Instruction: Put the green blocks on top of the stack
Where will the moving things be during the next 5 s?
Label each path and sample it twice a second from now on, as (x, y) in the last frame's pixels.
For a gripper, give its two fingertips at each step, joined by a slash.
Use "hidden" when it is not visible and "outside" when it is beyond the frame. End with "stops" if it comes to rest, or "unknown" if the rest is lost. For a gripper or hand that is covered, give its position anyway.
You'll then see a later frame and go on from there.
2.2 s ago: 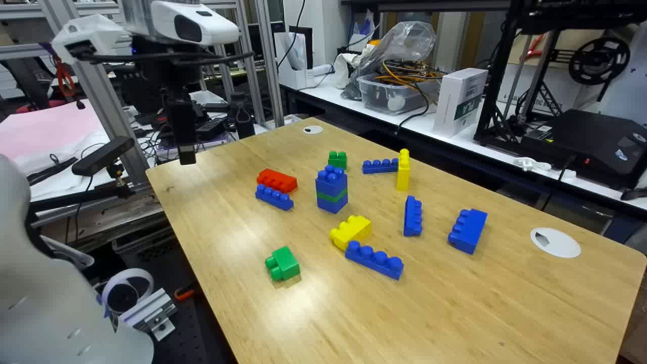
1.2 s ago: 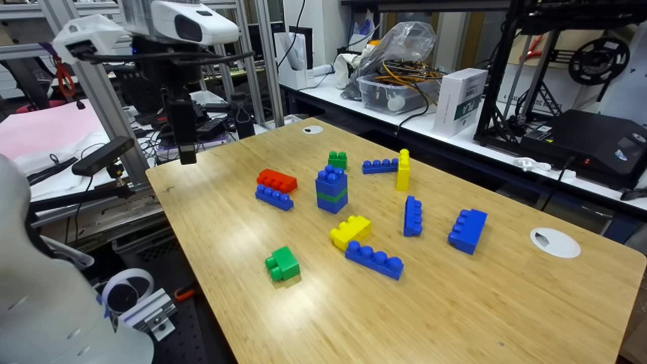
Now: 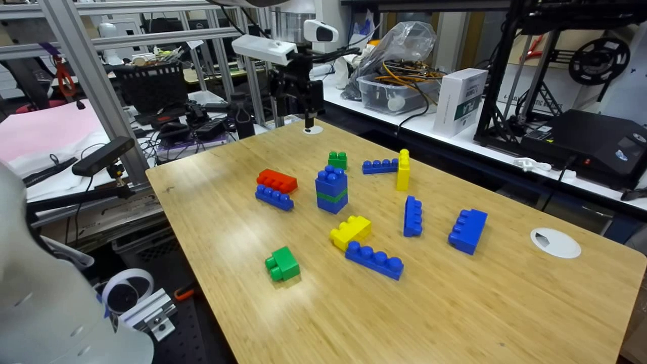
green block: (338, 162) (338, 162) (338, 162) (338, 162) (338, 162) (338, 162) (338, 162) (338, 162) (338, 162) (334, 161) (332, 139)
gripper: (308, 127)/(282, 117) (331, 127)/(304, 121) (334, 126)/(306, 121) (337, 124)/(310, 119) (340, 128)/(314, 125) (347, 134)/(321, 133) (348, 142)/(323, 142) (349, 151)/(324, 149) (348, 157)/(323, 156) (343, 162)/(324, 161) (338, 139)/(320, 138)

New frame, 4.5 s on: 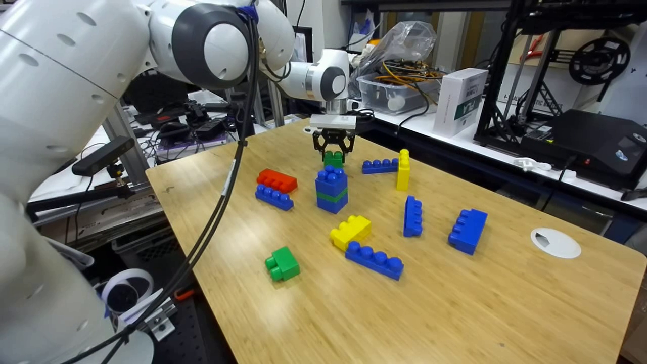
green block: (334, 161) (332, 137) (331, 114) (330, 93) (335, 110) (333, 122) (332, 125) (333, 126) (333, 129) (334, 139) (335, 148)
gripper: (342, 162)/(325, 161) (337, 135)/(319, 134) (326, 83)/(307, 84) (342, 95)/(323, 95) (347, 114)/(328, 111) (343, 131)/(324, 126) (342, 131)/(323, 126) (344, 131)/(325, 126) (345, 136)/(325, 131) (346, 153)/(326, 147) (347, 156)/(327, 151)

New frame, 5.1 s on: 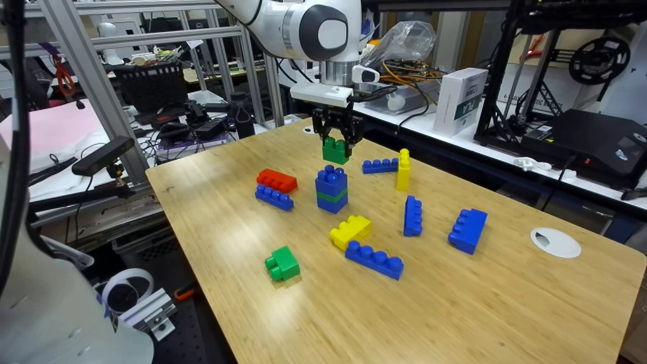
gripper: (347, 156)/(327, 151) (347, 157)/(327, 151) (346, 165)/(326, 158) (344, 166)/(325, 160) (343, 164)/(323, 158) (344, 162)/(324, 157) (343, 164)/(322, 161) (348, 166)/(326, 163) (354, 171)/(325, 166) (339, 152)/(310, 146) (313, 169)/(286, 159)

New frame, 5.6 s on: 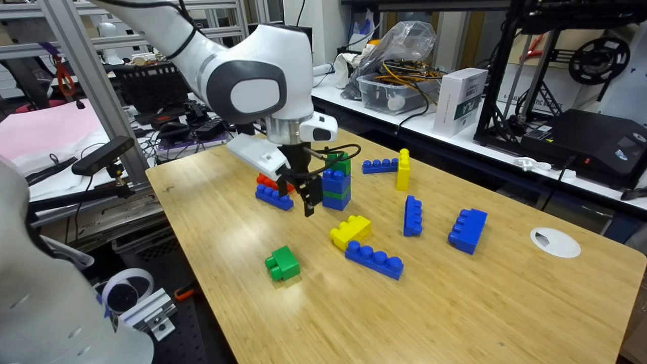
gripper: (309, 213)/(284, 196) (315, 219)/(291, 202) (316, 230)/(295, 210) (292, 241)/(274, 218) (280, 257)/(263, 233) (287, 261)/(269, 236) (307, 261)/(288, 237) (308, 265)/(290, 240) (300, 271)/(283, 245) (291, 277)/(277, 254) (298, 271)/(285, 252)

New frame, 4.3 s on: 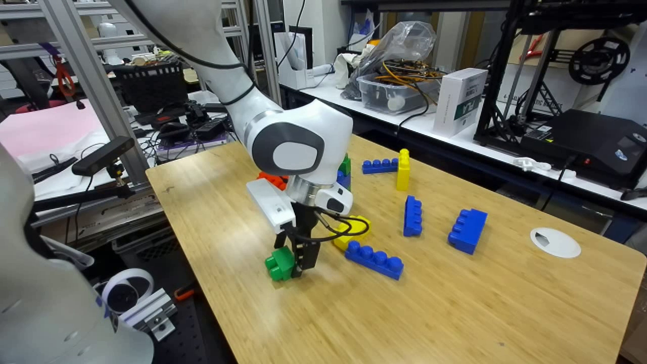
green block: (283, 264) (285, 261) (306, 249) (333, 234) (352, 225) (349, 225) (330, 226) (312, 226) stops
wide yellow block: (351, 233) (351, 233) (351, 233) (367, 226) (380, 220) (385, 217) stops
gripper: (295, 275)/(279, 249) (292, 274)/(279, 255) (314, 260)/(300, 243) (341, 245)/(326, 230) (365, 233)/(349, 219) (361, 236)/(345, 223) (340, 235)/(321, 224) (326, 231)/(303, 226) (325, 231)/(300, 229) stops

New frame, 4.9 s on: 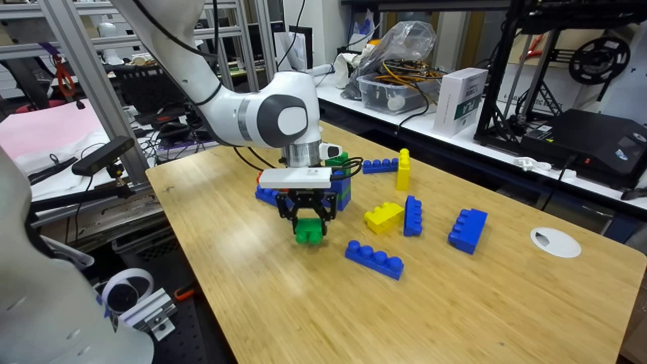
green block: (308, 231) (312, 226) (315, 223) (318, 226) (320, 228) stops
gripper: (324, 234)/(298, 233) (319, 233)/(298, 223) (324, 234)/(310, 218) (327, 244)/(323, 225) (319, 244)/(326, 226) (315, 235)/(329, 220) (313, 233)/(334, 214) (309, 218)/(323, 197) (300, 206)/(313, 187) (302, 208)/(310, 188) (306, 211)/(299, 191)

